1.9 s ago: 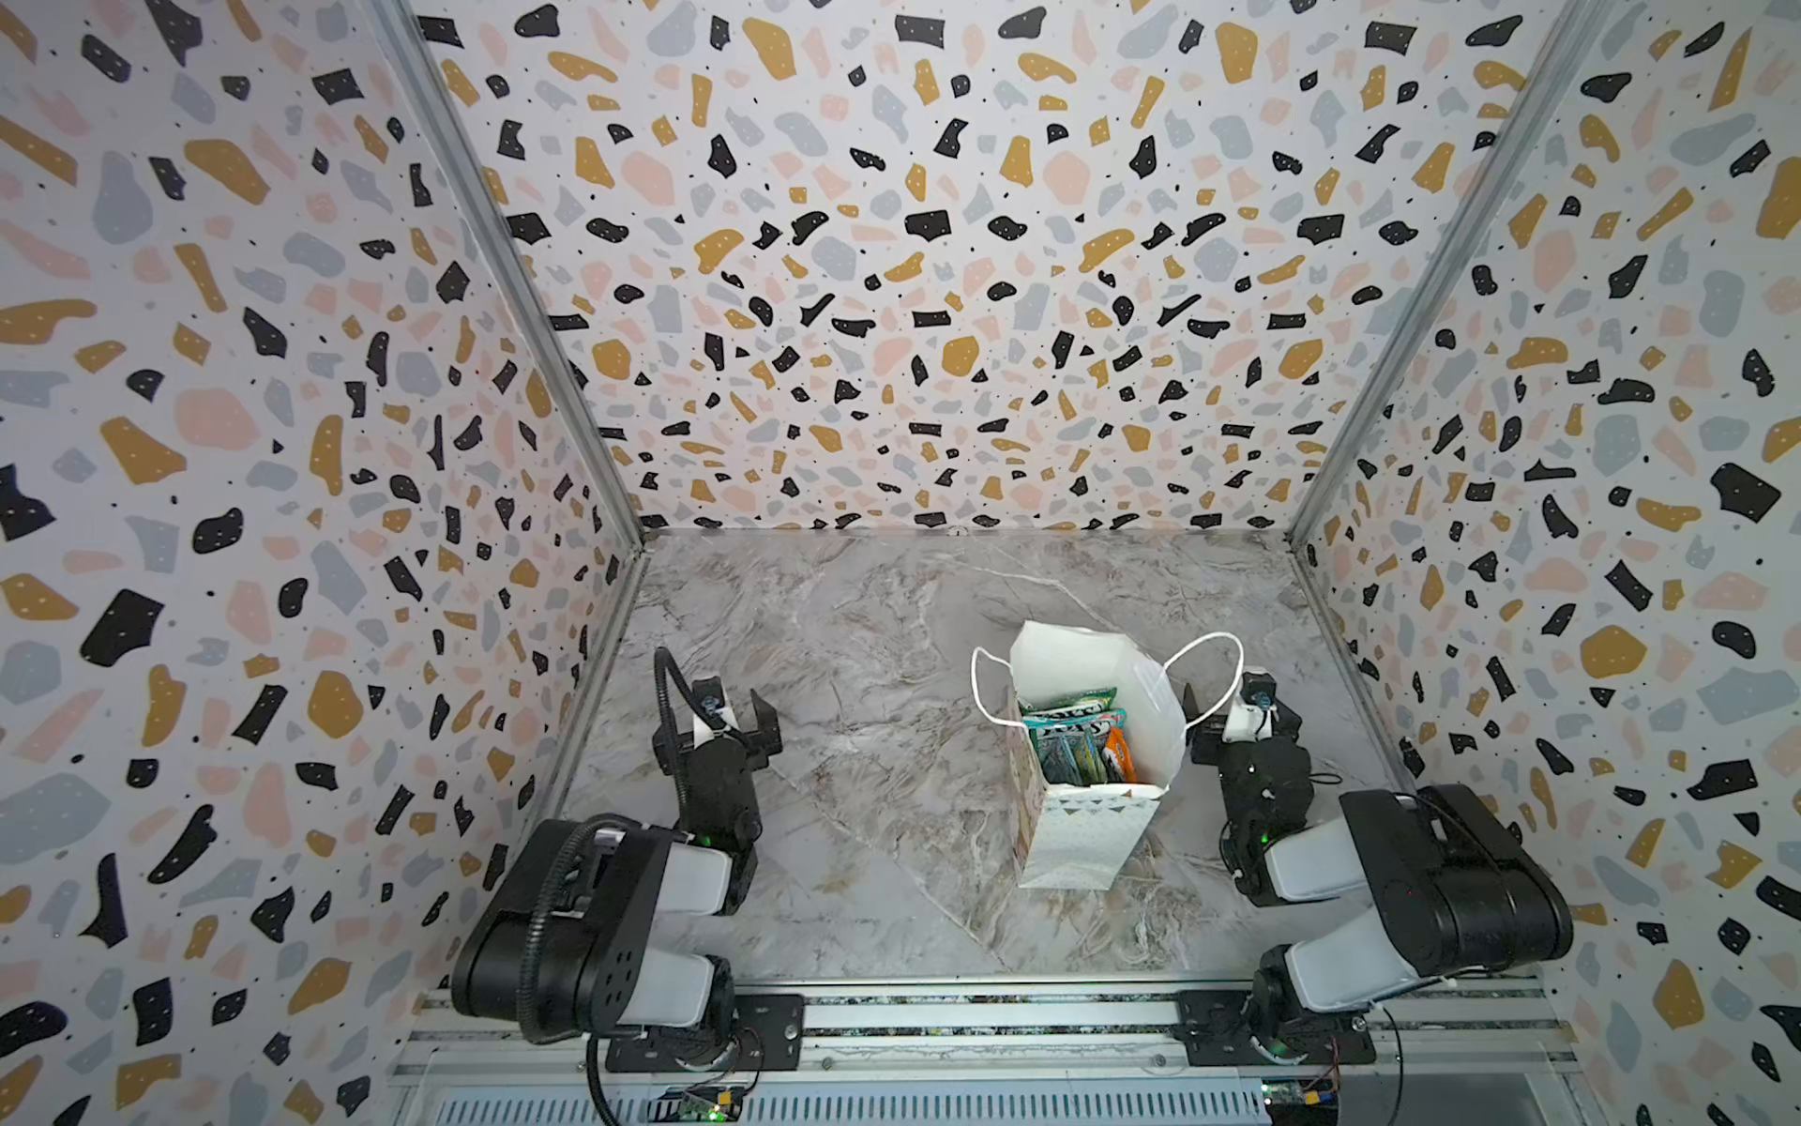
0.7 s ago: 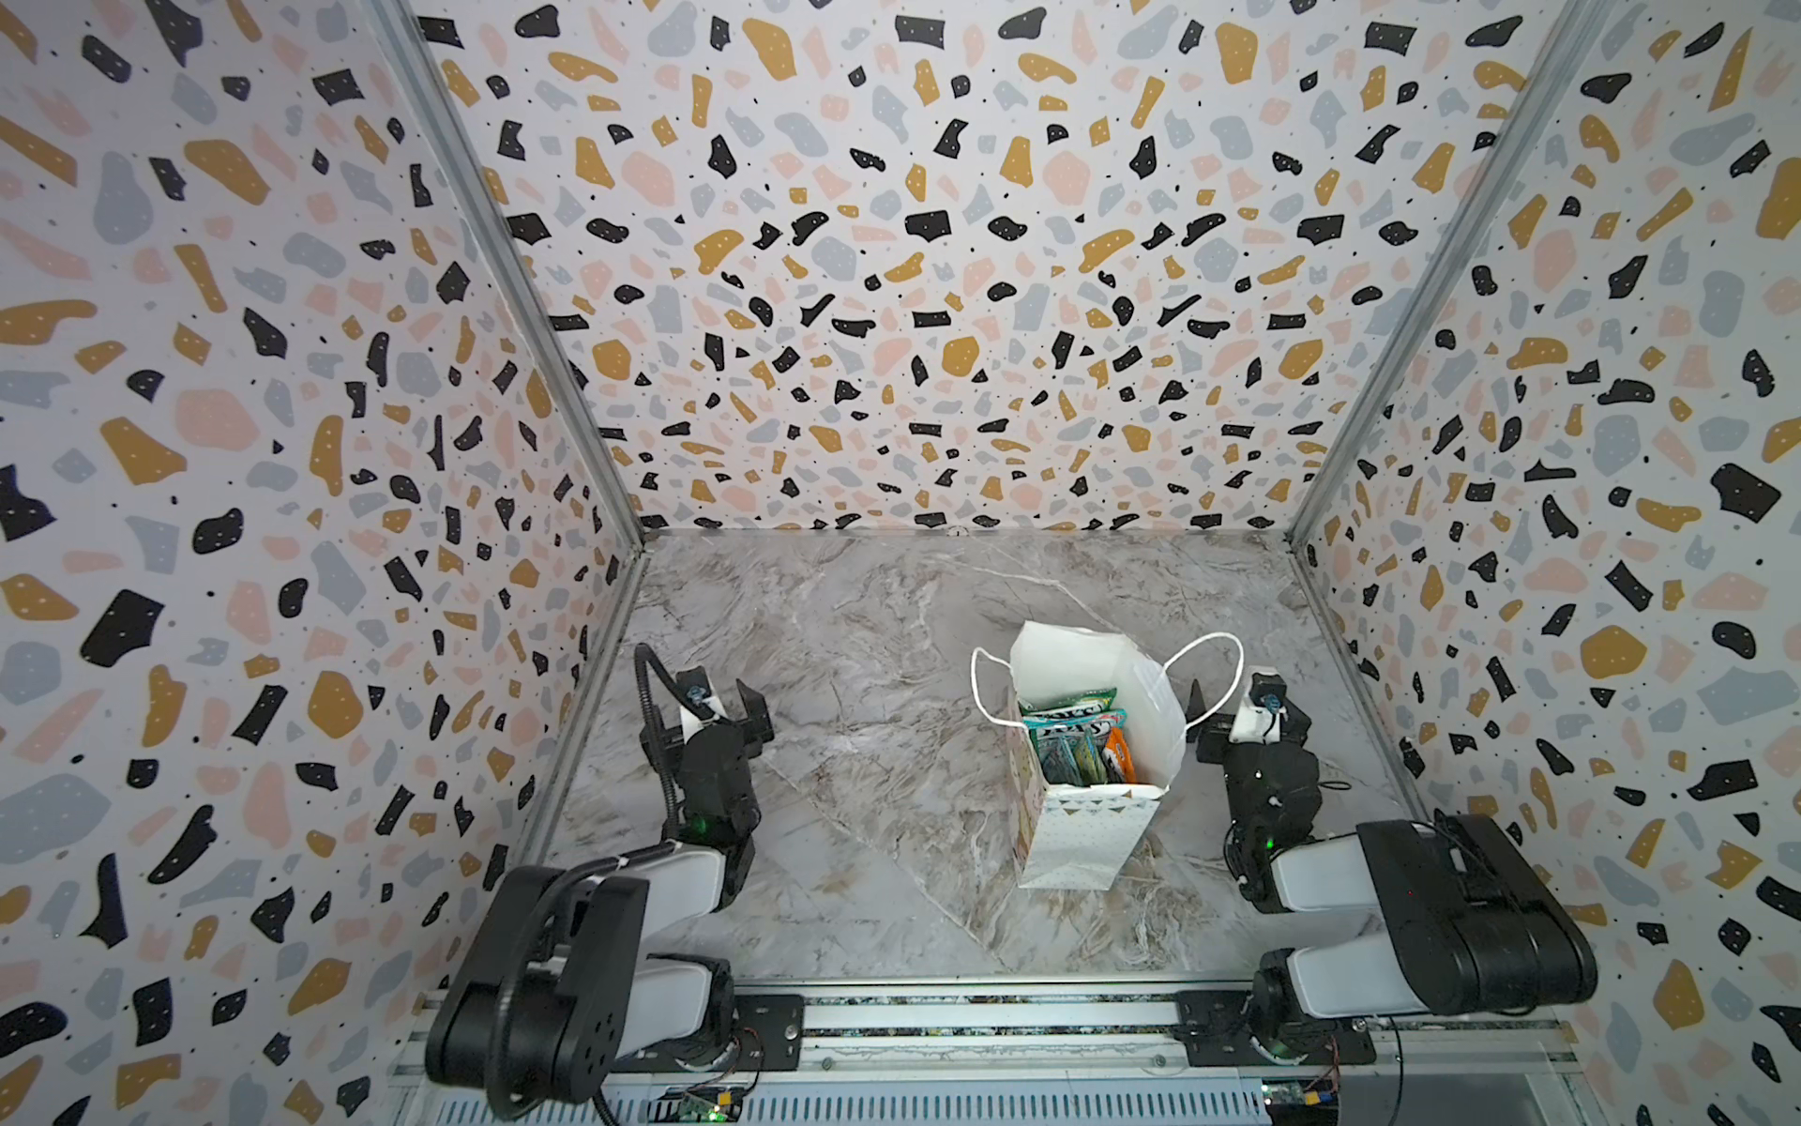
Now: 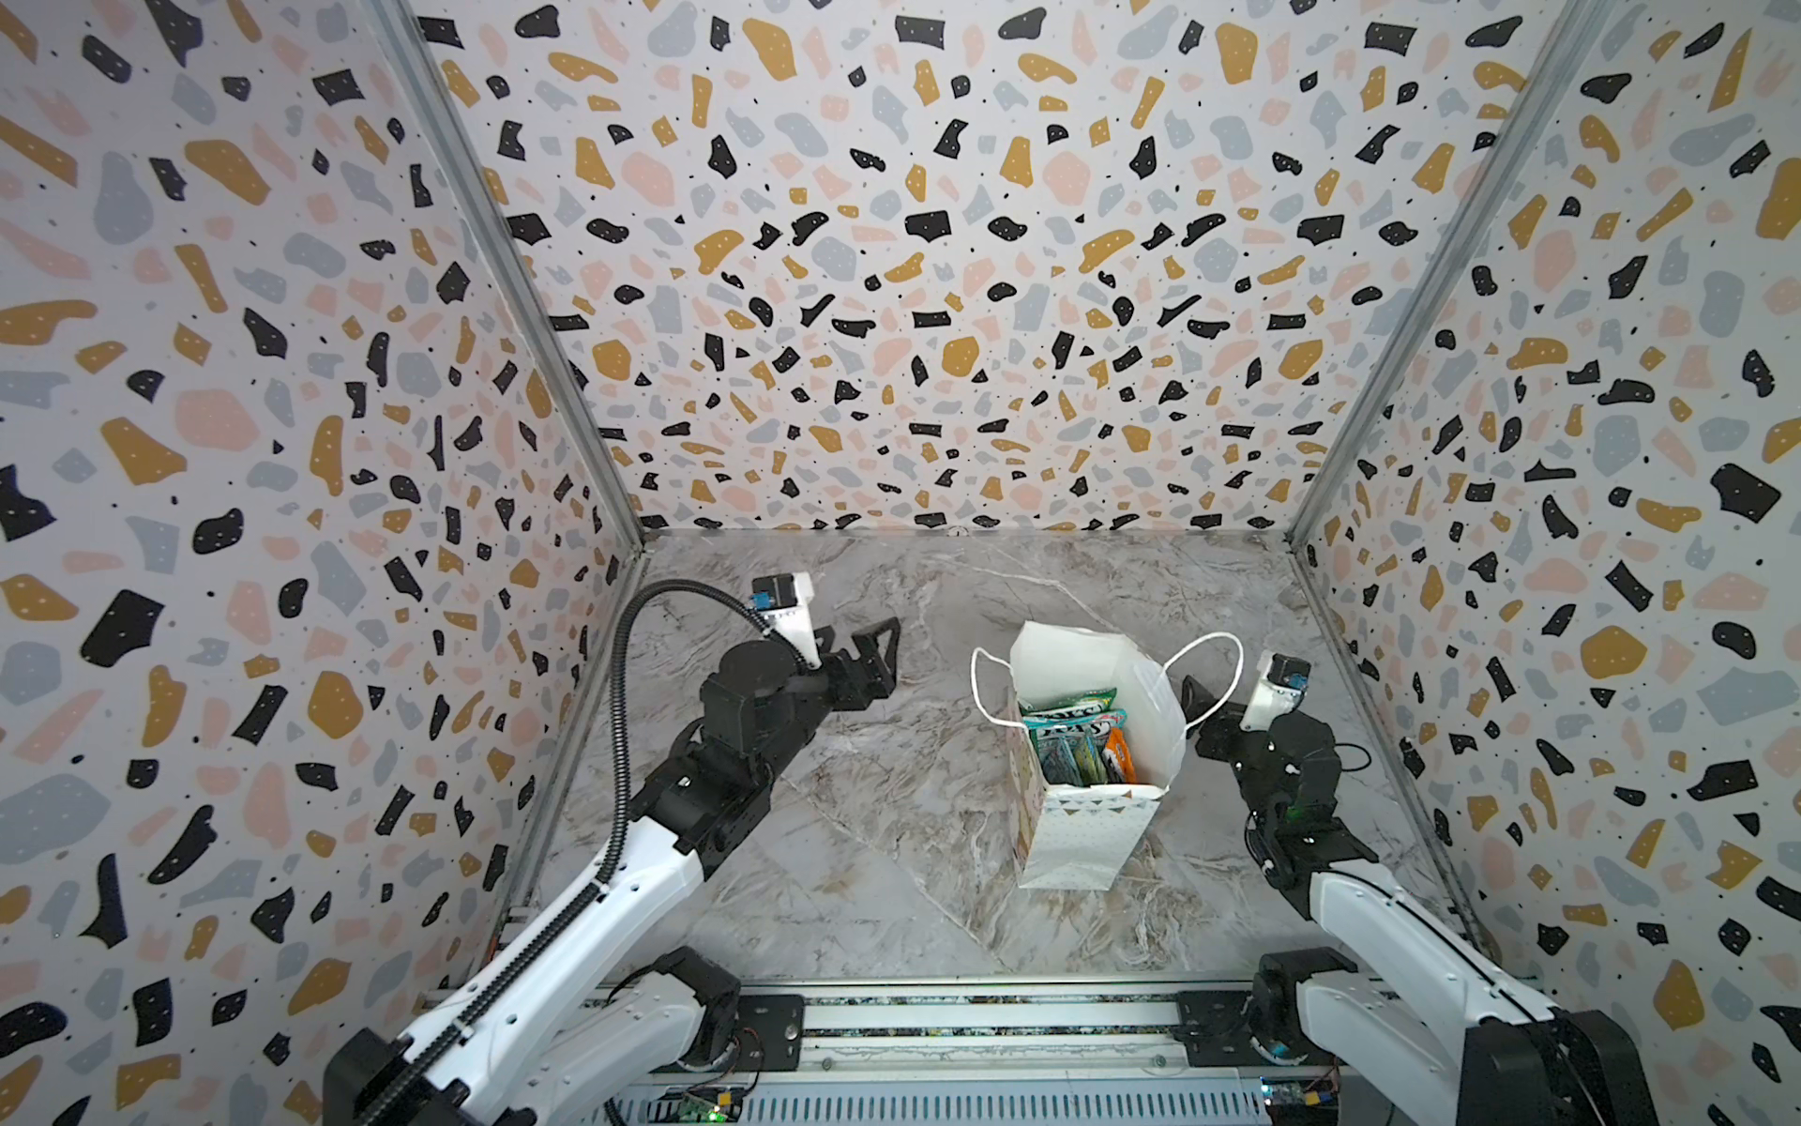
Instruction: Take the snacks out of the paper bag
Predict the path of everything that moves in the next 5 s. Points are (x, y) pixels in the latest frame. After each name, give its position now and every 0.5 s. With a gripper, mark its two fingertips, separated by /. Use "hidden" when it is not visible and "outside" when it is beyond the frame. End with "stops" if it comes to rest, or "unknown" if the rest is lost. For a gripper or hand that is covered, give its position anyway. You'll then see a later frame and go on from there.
white paper bag: (1089, 757) (1089, 757) (1089, 757) (1076, 755) (988, 718) (931, 671) (889, 623) (888, 627) (905, 658) (911, 671) (912, 679)
teal candy packet: (1072, 729) (1072, 729) (1072, 729) (1059, 729) (987, 698) (947, 661) (904, 608) (911, 608) (951, 654) (963, 670) (965, 673)
yellow-green candy packet: (1072, 709) (1072, 709) (1072, 709) (1054, 709) (987, 678) (954, 645) (915, 598) (922, 600) (960, 645) (972, 659) (974, 662)
yellow-green candy packet: (1055, 757) (1055, 757) (1055, 757) (1042, 757) (960, 718) (912, 671) (867, 616) (865, 619) (898, 672) hidden (912, 701)
orange snack packet: (1120, 757) (1120, 757) (1120, 757) (1104, 752) (1024, 725) (965, 691) (914, 639) (906, 639) (911, 694) (913, 715) (919, 722)
robot's left gripper: (837, 630)/(898, 625) (956, 636)/(1003, 642) (987, 644)/(988, 644) (969, 629)/(970, 629) (913, 570)/(914, 571) (887, 519)/(889, 520) (883, 481)/(884, 481) (886, 513)/(887, 513) (953, 587)/(954, 588) (968, 614)/(969, 615) (974, 615)/(975, 616)
robot's right gripper: (1186, 678)/(1253, 690) (1166, 696)/(1229, 704) (1158, 700)/(1220, 706) (1134, 709)/(1194, 710) (1060, 756)/(1103, 741) (972, 740)/(1009, 724) (909, 673)/(943, 663) (945, 712)/(982, 703) (1085, 688)/(1133, 689) (1054, 682)/(1093, 656) (959, 733)/(984, 701)

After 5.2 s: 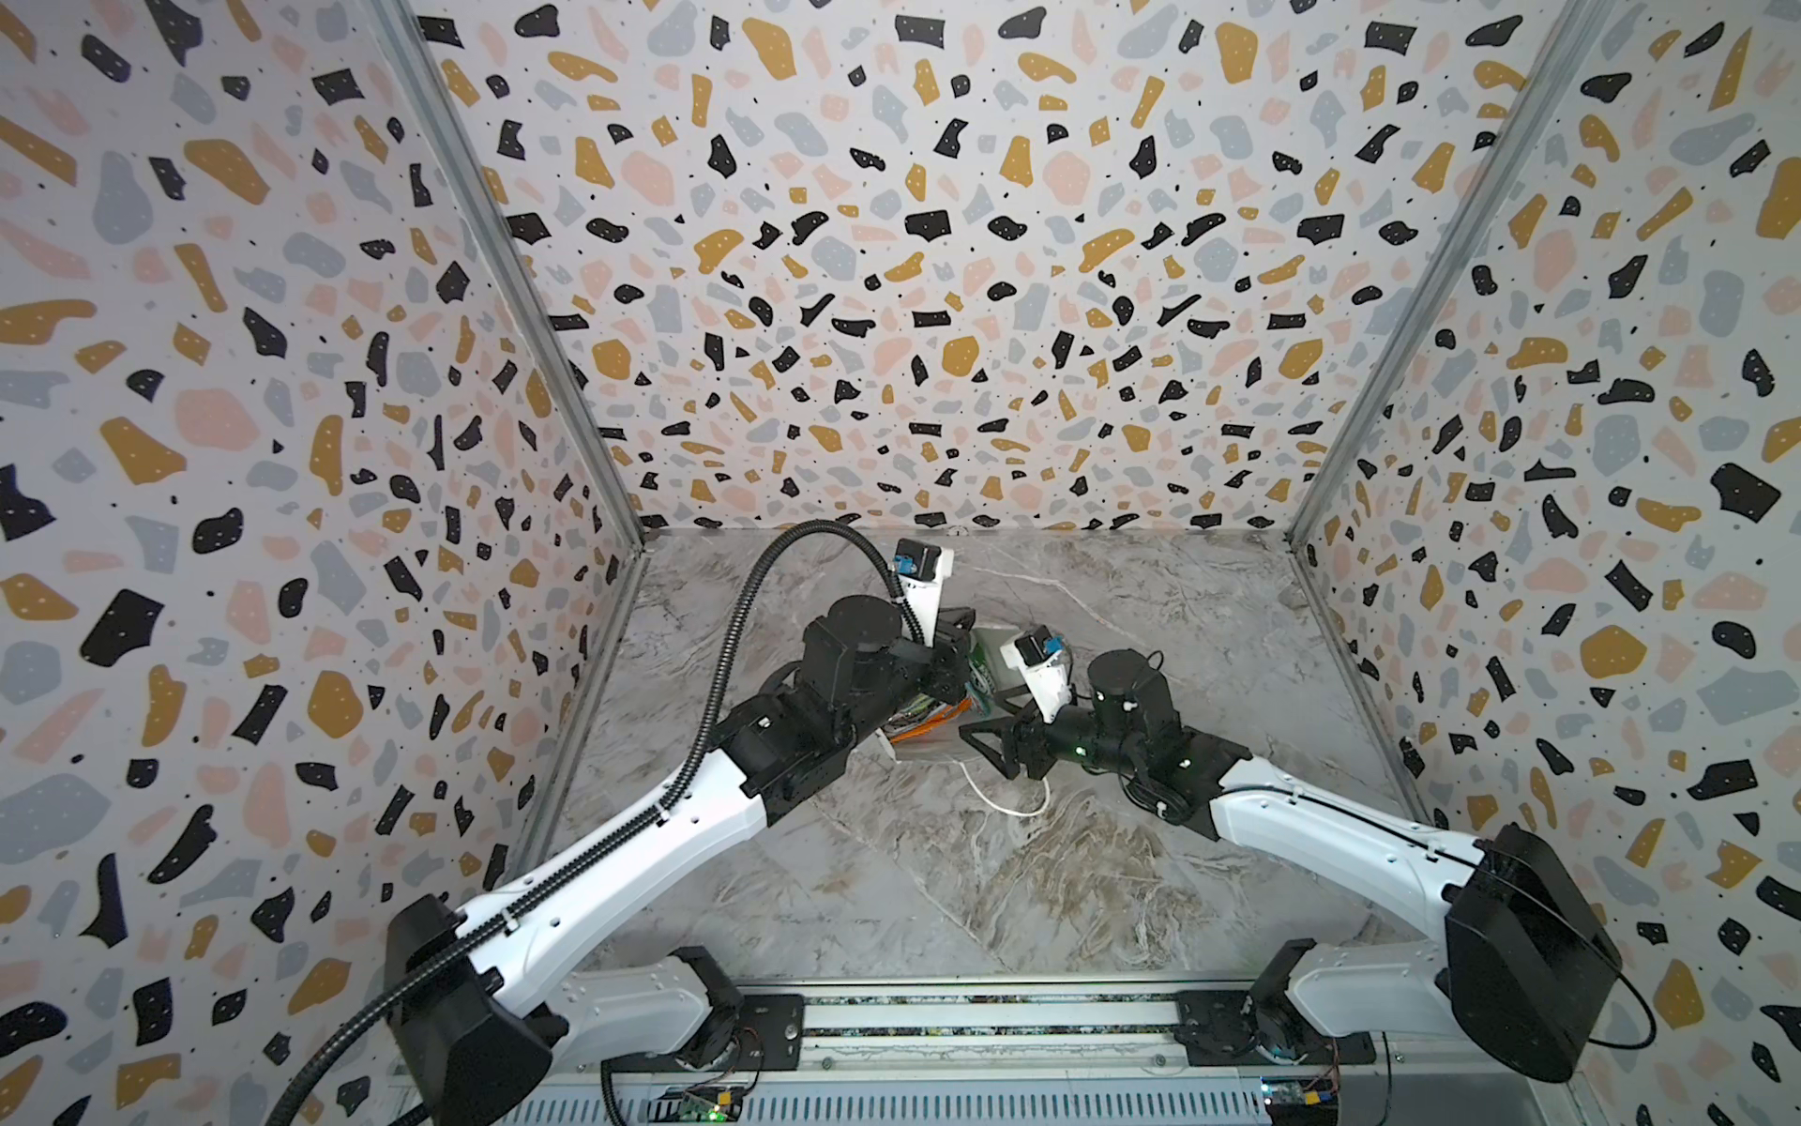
white paper bag: (912, 681) (920, 701) (923, 703) (922, 704) (920, 704) (917, 701) (912, 701) (923, 704) (927, 704) stops
teal candy packet: (965, 673) (971, 678) (971, 678) hidden hidden hidden hidden (975, 670) (1007, 667) (1064, 652) (1159, 605)
robot's right gripper: (962, 730)/(992, 701) (985, 726)/(1025, 701) (969, 755)/(997, 727) (968, 726)/(983, 712) (962, 693)/(972, 685) (961, 687)/(977, 675) (962, 688)/(962, 687) (976, 694)/(977, 694) (1012, 691)/(1013, 690) (1058, 672)/(1059, 671) (1154, 606)/(1155, 606)

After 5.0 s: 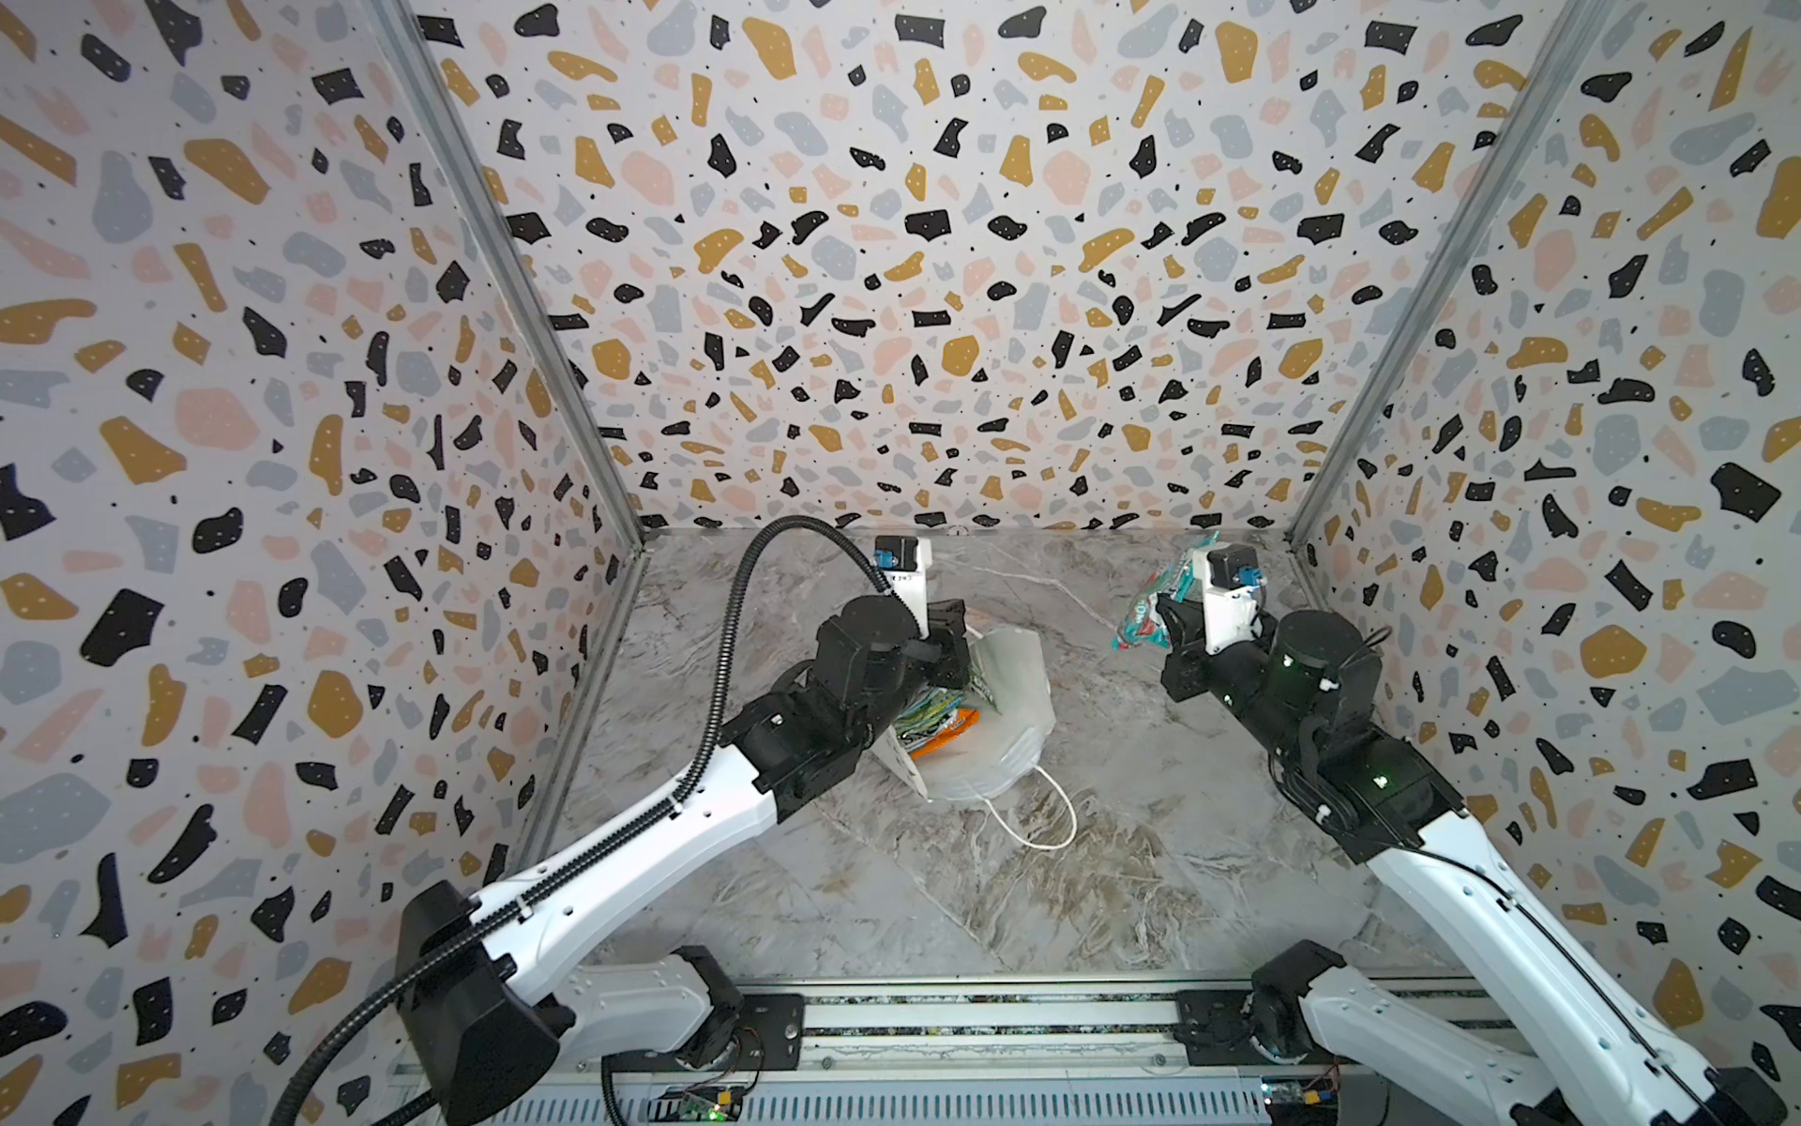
teal candy packet: (1159, 605) (1128, 614) (1093, 618) (1081, 622) (1066, 622) stops
robot's right gripper: (1154, 606)/(1155, 606) (1114, 614)/(1115, 614) (1087, 624)/(1088, 624) (1093, 628)/(1094, 628) (1081, 632)/(1091, 631) (1092, 627)/(1118, 626) (1076, 649)/(1102, 638) (1044, 708)/(1061, 680) (982, 772)/(999, 744) (971, 753)/(993, 729) (966, 720)/(985, 703)

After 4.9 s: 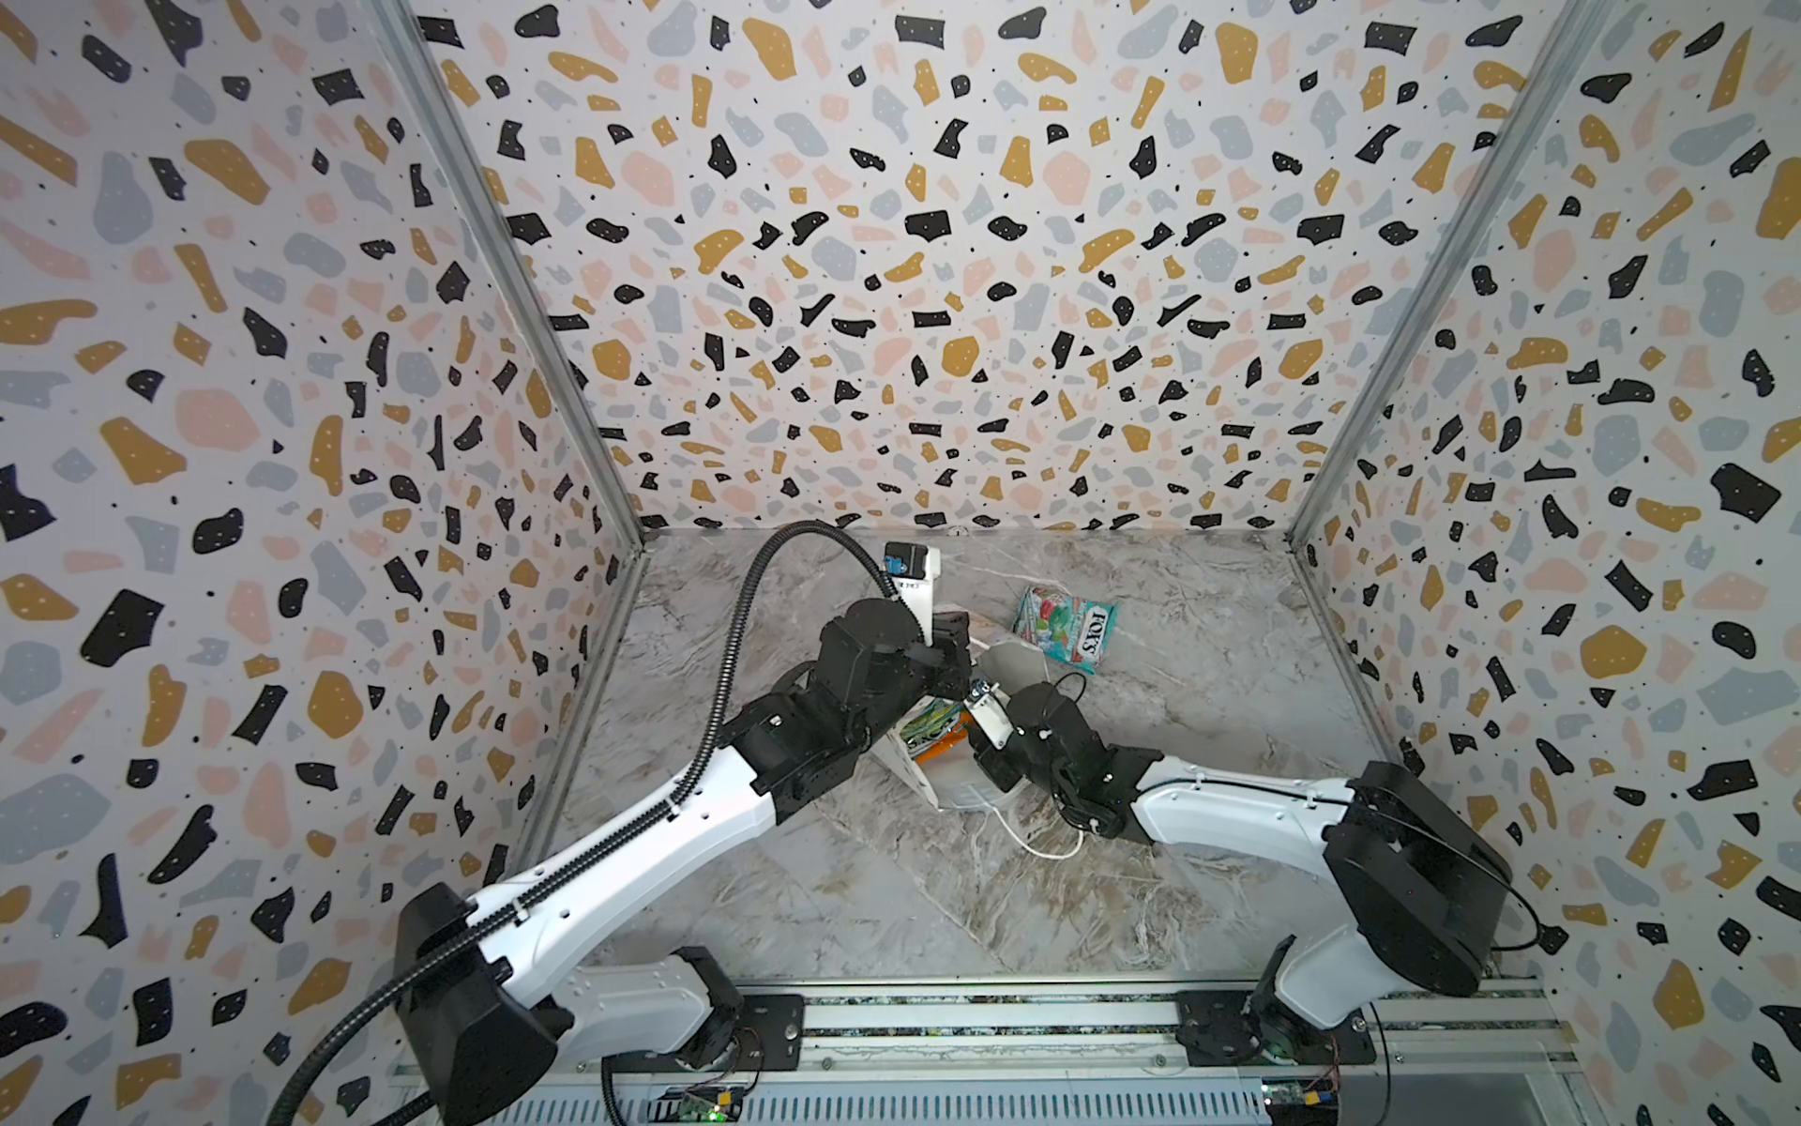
yellow-green candy packet: hidden hidden hidden hidden hidden (960, 676) (982, 671) (1020, 665) (1086, 637) (1176, 591) (1172, 618)
robot's right gripper: (965, 726)/(985, 707) (966, 713)/(986, 694) (962, 703)/(989, 681) (960, 690)/(995, 661) (958, 699)/(980, 679) (969, 695)/(969, 694) (993, 702)/(994, 702) (1031, 701)/(1032, 701) (1091, 662)/(1092, 661) (1177, 607)/(1178, 606) (1178, 618)/(1179, 618)

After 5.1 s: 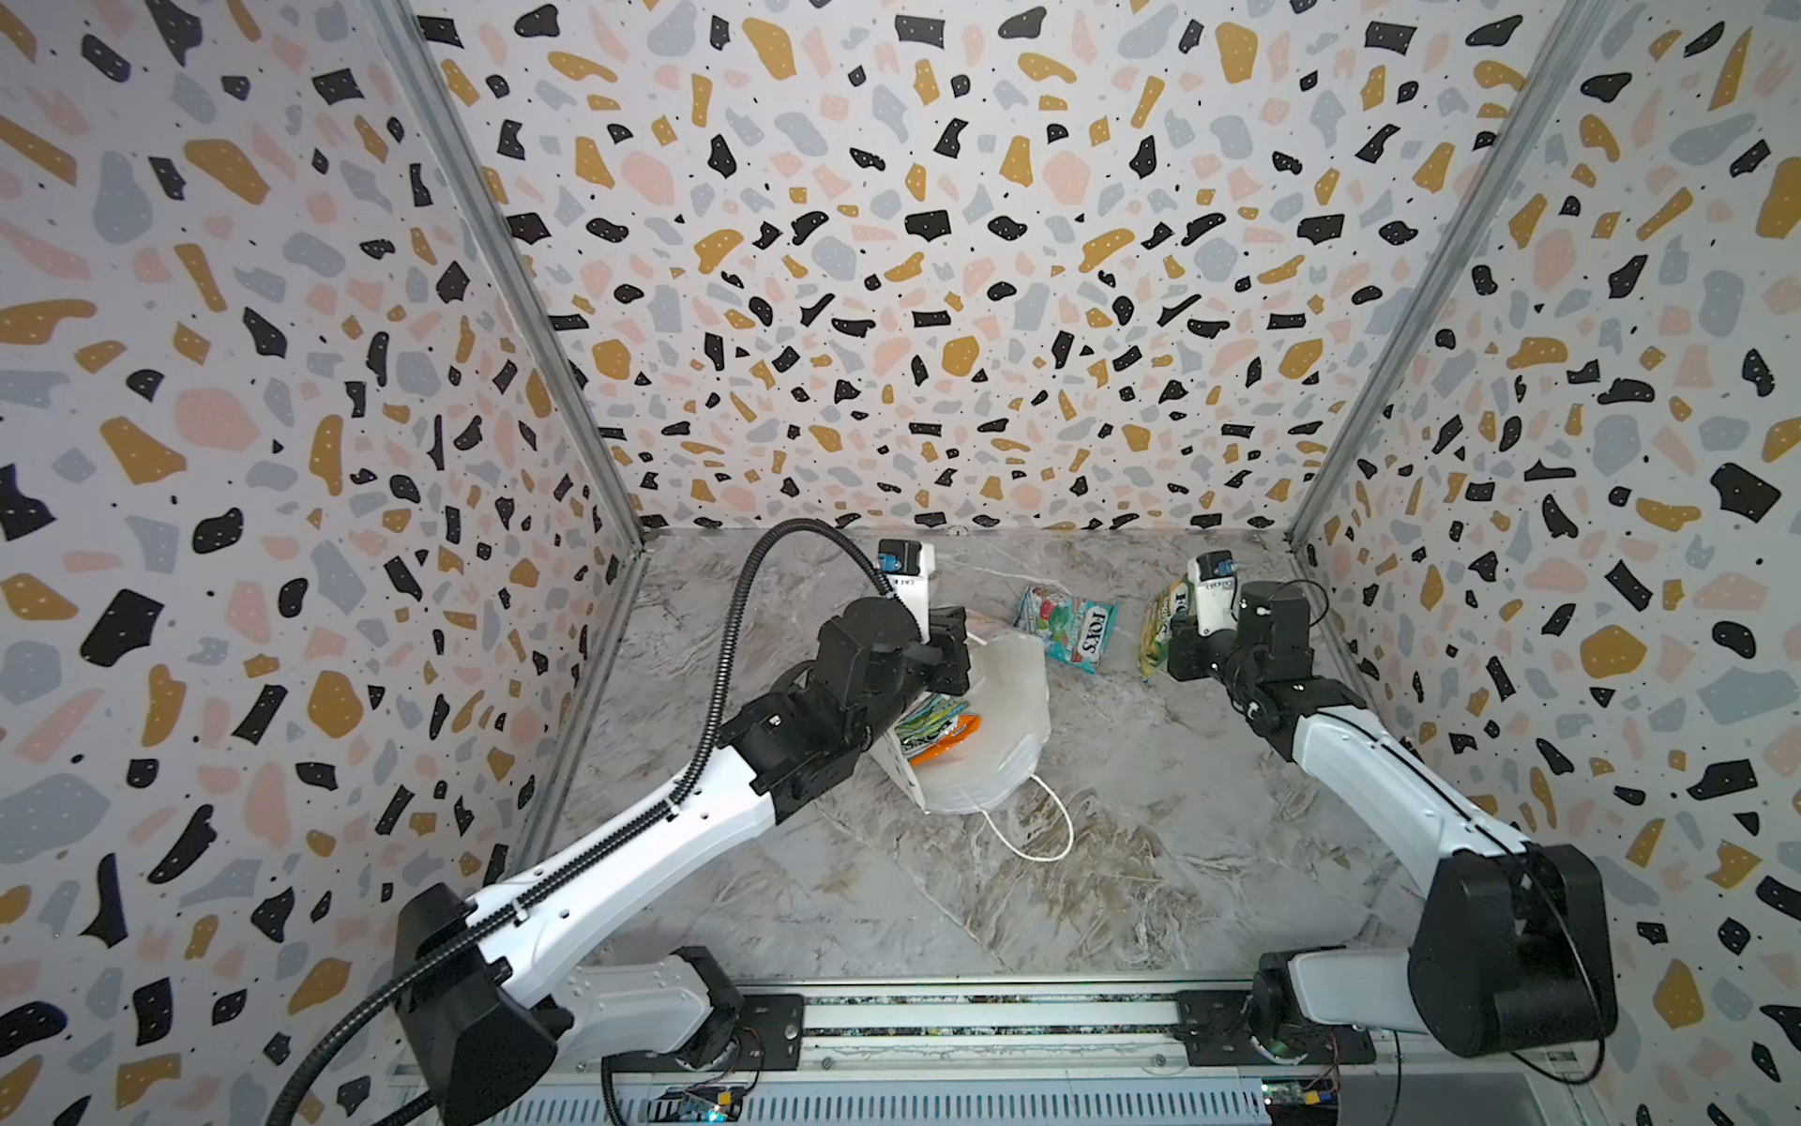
robot's right gripper: (1170, 620)/(1170, 620) (1160, 618)/(1160, 618) (1183, 642)/(1184, 642) (1176, 647)/(1198, 648) (1185, 636)/(1225, 642) (1106, 663)/(1138, 653) (1013, 744)/(1032, 721) (951, 771)/(969, 755) (931, 733)/(949, 729) (916, 708)/(932, 712) (900, 693)/(918, 700)

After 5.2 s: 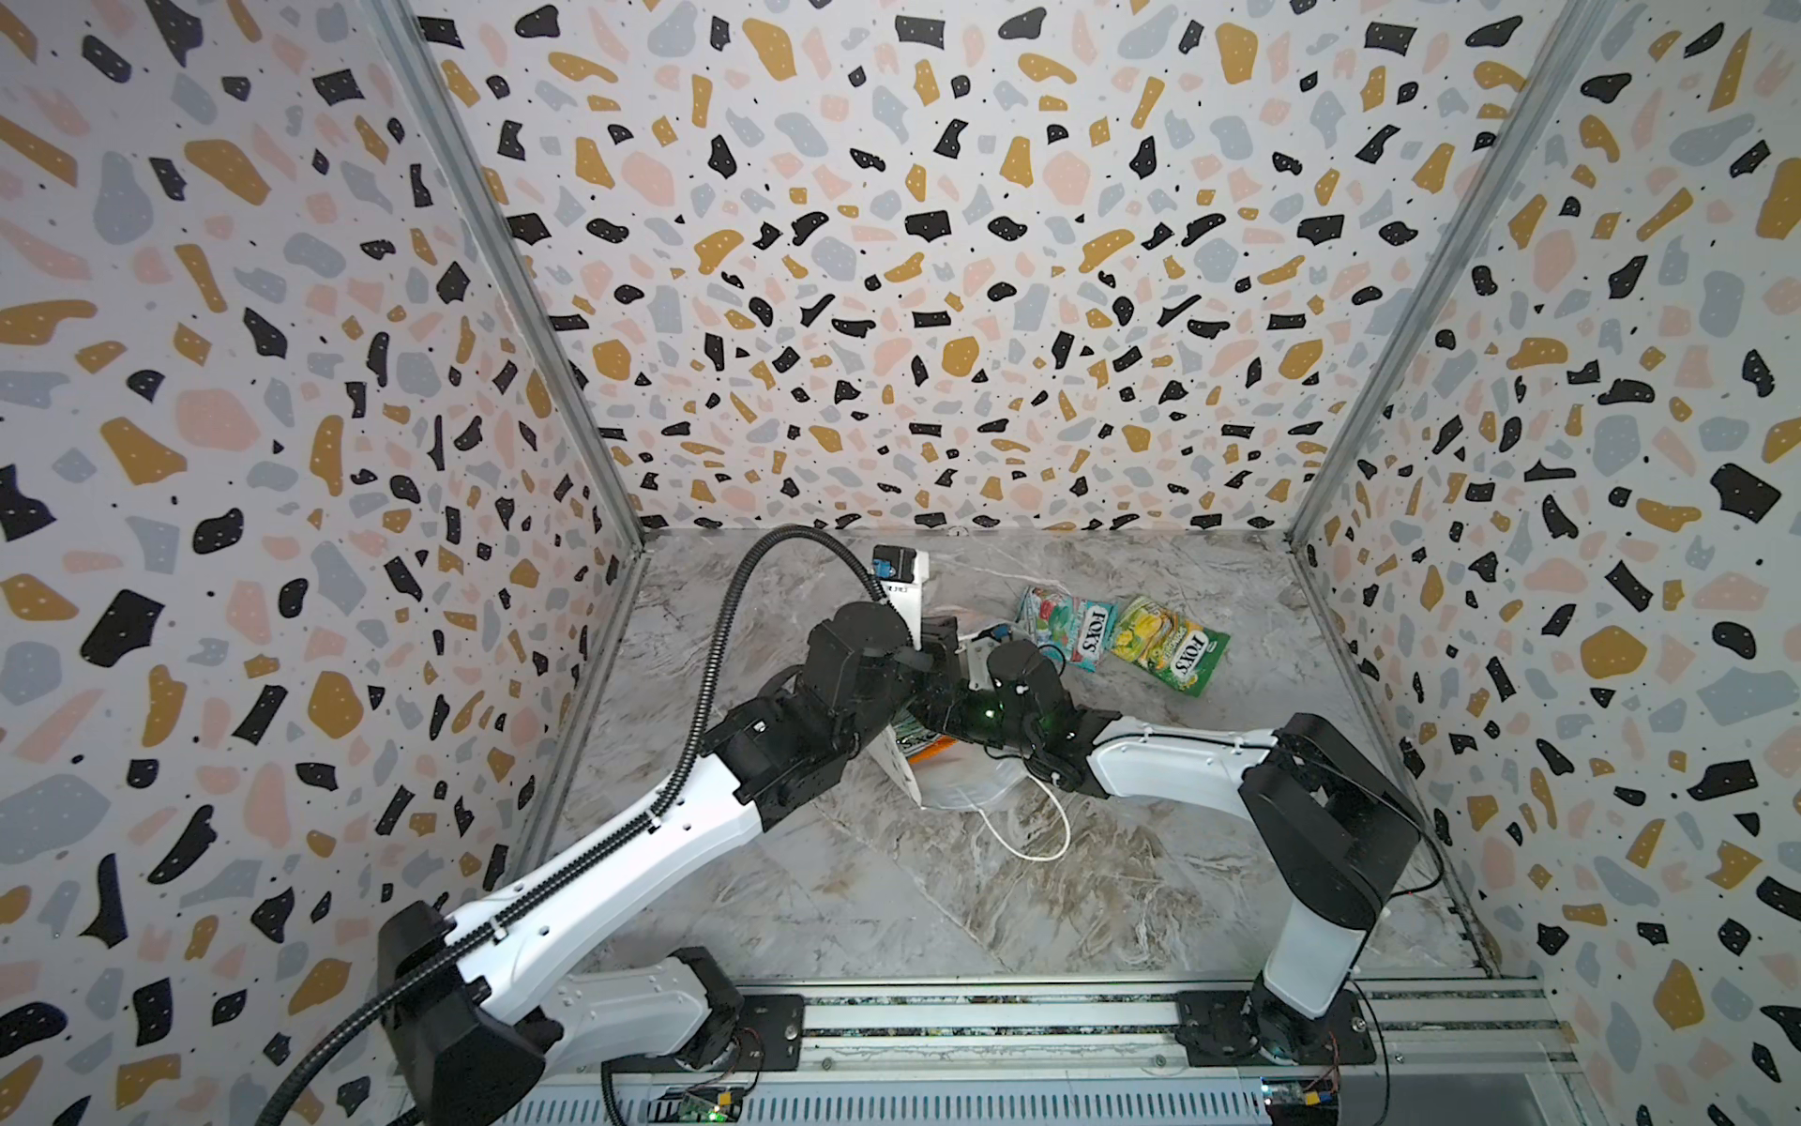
yellow-green candy packet: (917, 715) (915, 715) (916, 715) (923, 707) (948, 701) (988, 688) (1079, 656) (1136, 648) (1095, 688) (1069, 696) (1061, 698)
robot's right gripper: (900, 693)/(918, 701) (896, 683)/(915, 695) (905, 687)/(906, 688) (917, 693)/(917, 693) (948, 701)/(949, 701) (991, 701)/(992, 700) (1071, 655)/(1071, 655) (1140, 665)/(1141, 665) (1075, 696)/(1076, 696) (1044, 710)/(1045, 710) (1053, 718)/(1053, 718)

